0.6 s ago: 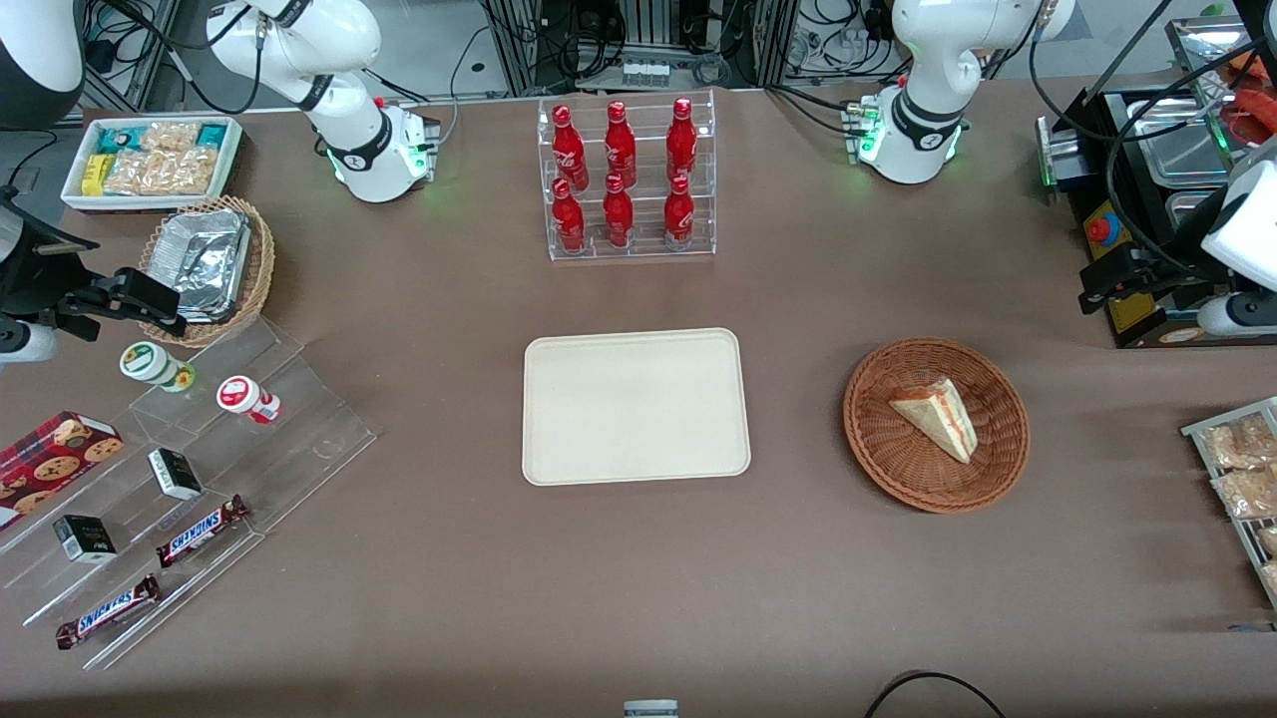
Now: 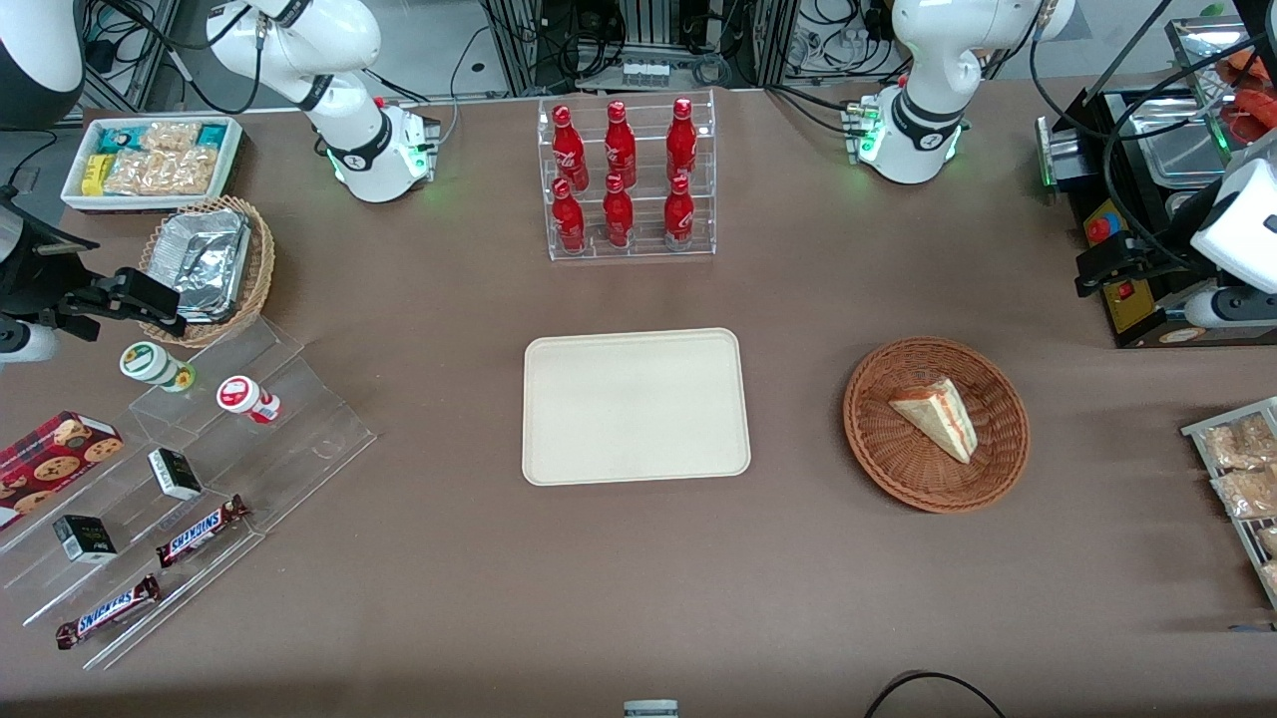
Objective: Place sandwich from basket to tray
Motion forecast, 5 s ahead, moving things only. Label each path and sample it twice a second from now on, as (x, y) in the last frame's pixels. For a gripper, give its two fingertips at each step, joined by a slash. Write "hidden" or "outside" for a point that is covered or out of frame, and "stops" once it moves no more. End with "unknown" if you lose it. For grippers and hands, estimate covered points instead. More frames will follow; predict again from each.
triangular sandwich: (938, 417) (938, 417) (938, 417) (938, 417) (938, 417) (938, 417) (939, 414) (941, 408) (835, 401) (734, 396) (663, 397)
gripper: (1081, 289)/(1167, 284) (1054, 309)/(1135, 304) (971, 378)/(1035, 363) (946, 396)/(994, 367) (932, 400)/(977, 370) (918, 413)/(961, 385) (927, 413)/(946, 399) (954, 390)/(964, 383) (827, 368)/(836, 366) (722, 367)/(732, 367) (652, 378)/(661, 378)

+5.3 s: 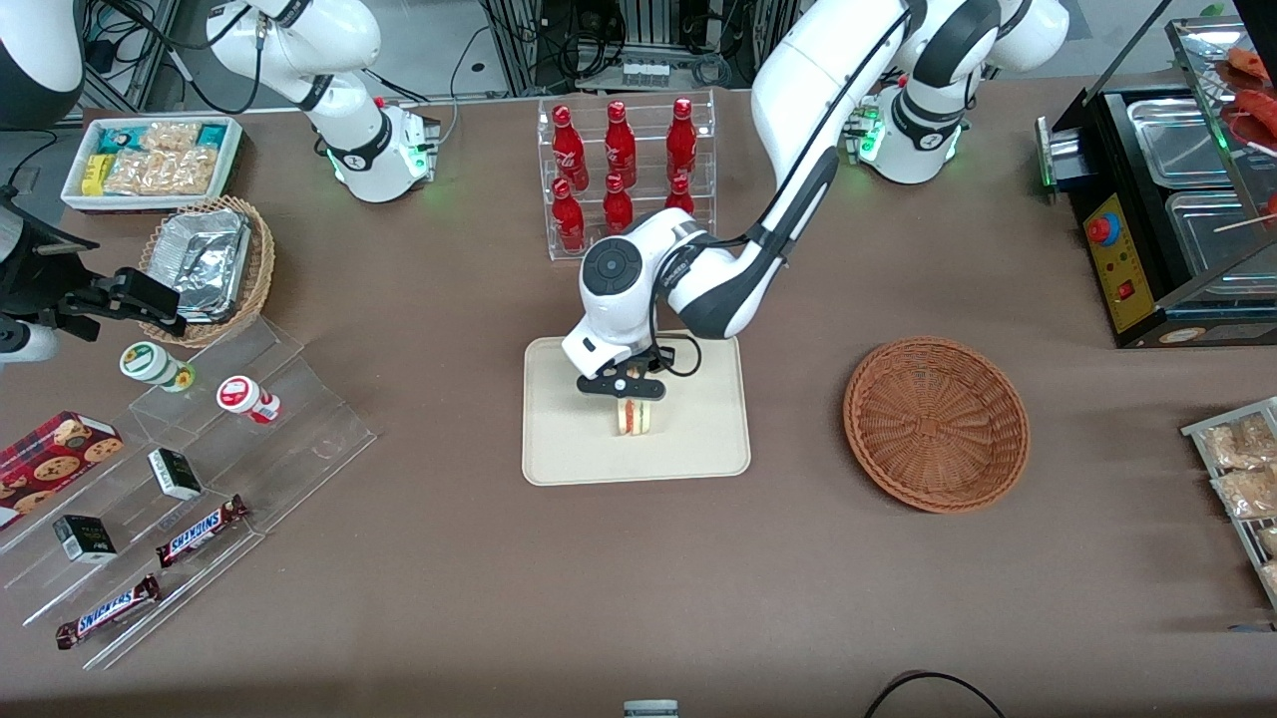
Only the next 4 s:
gripper: (632, 374)/(641, 374) (630, 377)/(638, 377) (610, 378)/(648, 380) (605, 380)/(664, 378) (691, 375)/(759, 361) (844, 355)/(919, 340) (971, 334)/(1052, 331) (1044, 303)/(1129, 306) (1087, 280)/(1174, 281)

